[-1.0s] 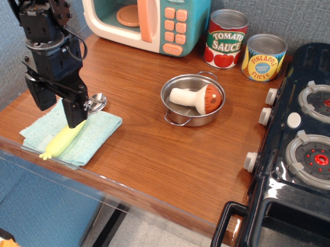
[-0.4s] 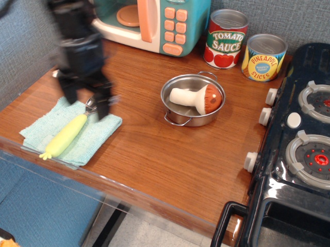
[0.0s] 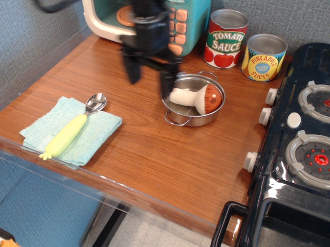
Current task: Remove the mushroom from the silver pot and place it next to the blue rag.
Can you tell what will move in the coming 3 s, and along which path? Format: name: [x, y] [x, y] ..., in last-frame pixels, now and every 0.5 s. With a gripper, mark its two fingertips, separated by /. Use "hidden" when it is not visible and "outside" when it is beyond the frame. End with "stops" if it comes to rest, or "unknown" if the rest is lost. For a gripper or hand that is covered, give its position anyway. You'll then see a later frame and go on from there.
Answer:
toy mushroom with brown cap: [197, 99] [198, 101] [196, 95] [199, 90] [196, 65] [161, 118] [147, 138]
black robot gripper: [134, 81]/[166, 97] [167, 89]/[196, 103] [178, 95]/[208, 110] [184, 93]/[205, 104] [177, 72]/[191, 80] [139, 125]/[153, 136] [125, 148]/[140, 161]

